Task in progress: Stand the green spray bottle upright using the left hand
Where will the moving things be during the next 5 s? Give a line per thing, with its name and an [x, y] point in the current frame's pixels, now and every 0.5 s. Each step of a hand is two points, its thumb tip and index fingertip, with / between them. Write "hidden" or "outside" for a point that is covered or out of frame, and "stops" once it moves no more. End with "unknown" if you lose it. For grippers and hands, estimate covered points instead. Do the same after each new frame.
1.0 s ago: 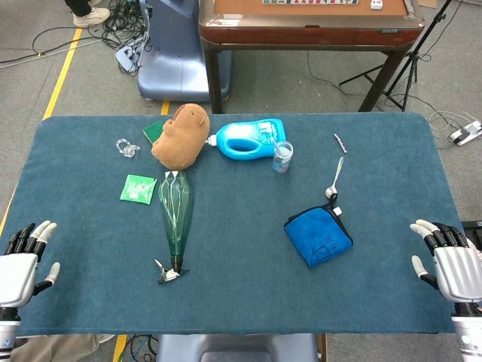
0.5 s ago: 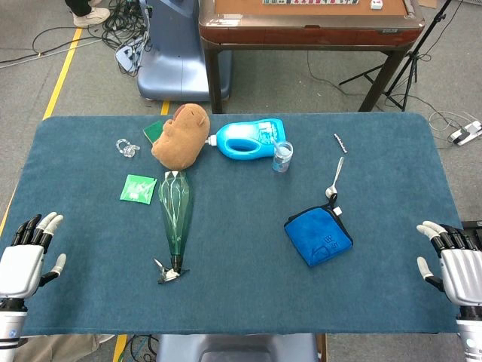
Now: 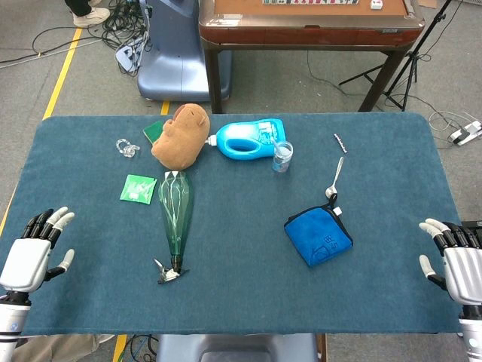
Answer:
green spray bottle: [175, 219] [175, 219] [175, 219] [176, 219] [174, 219] [158, 222] [137, 227] [136, 227] [133, 227] stops
left hand: [72, 250]/[73, 214] [114, 240]/[122, 204] [158, 231]/[172, 201] [185, 226]/[197, 195] [192, 215]/[194, 188] [177, 208]/[171, 187] [144, 207]/[137, 187] [120, 220]/[135, 183] [130, 242]/[156, 209] [136, 247]/[159, 223] [138, 249]/[158, 226]
right hand: [422, 256]/[419, 225] [415, 252]/[412, 219] [416, 252]/[412, 220] [419, 254]/[416, 222] [421, 255]/[418, 223] [420, 255]/[417, 223] [415, 254]/[412, 222] [413, 254]/[410, 222] [415, 256]/[412, 224] [419, 257]/[416, 225] [421, 258]/[418, 226]

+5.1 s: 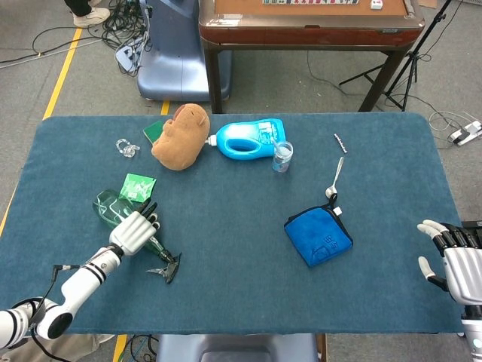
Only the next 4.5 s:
green spray bottle: [131, 228] [135, 227] [157, 214] [171, 203] [178, 198] [176, 198] stops
left hand: [139, 249]/[158, 226] [142, 245]/[160, 220] [162, 228]/[170, 202] [175, 216]/[177, 189] [181, 209]/[178, 179] [178, 209]/[173, 172] [172, 210]/[166, 164] [155, 216]/[149, 168] [119, 224]/[109, 178] [86, 251]/[74, 204]

